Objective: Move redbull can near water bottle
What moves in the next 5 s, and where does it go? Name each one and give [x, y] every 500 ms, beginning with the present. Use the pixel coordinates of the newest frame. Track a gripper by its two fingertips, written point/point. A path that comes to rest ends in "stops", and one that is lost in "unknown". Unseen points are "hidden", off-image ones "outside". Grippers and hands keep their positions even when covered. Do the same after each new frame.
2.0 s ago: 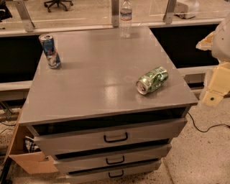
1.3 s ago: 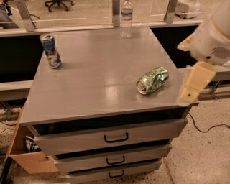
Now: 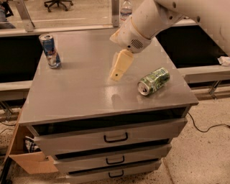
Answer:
blue and silver Red Bull can: [50, 51] [50, 51] [50, 51] [50, 51] [50, 51] [50, 51] [50, 51] [59, 48] [78, 42] [80, 42] [93, 32]
robot gripper: [113, 82]/[112, 74] [92, 78]/[93, 71] [77, 75]/[78, 67] [63, 71]/[65, 63] [54, 67]/[57, 58] [47, 64]/[51, 53] [40, 60]/[45, 48] [51, 55]/[55, 48] [69, 48]/[73, 42] [71, 47]/[75, 41] [83, 38]/[88, 32]

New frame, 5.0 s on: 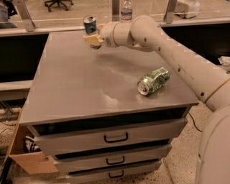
blue and silver Red Bull can: [93, 32] [113, 22] [133, 15] [141, 16] [142, 17] [141, 19] [139, 22] [139, 22] [139, 23] [140, 26] [140, 27]
robot gripper: [83, 38]/[88, 32] [103, 27]/[108, 21] [122, 20]/[126, 15] [132, 20]/[136, 15] [133, 21]/[136, 16] [131, 22]/[135, 18] [130, 25]/[133, 20] [130, 26]/[134, 21] [130, 26]/[134, 21] [124, 30]/[132, 21] [121, 32]/[130, 20]

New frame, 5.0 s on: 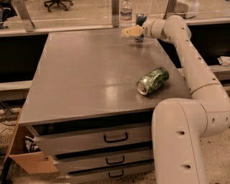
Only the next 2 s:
robot gripper: [121, 32]/[130, 20] [126, 29]/[134, 19] [136, 25]/[142, 16] [146, 20]/[152, 12] [157, 14]/[162, 8]

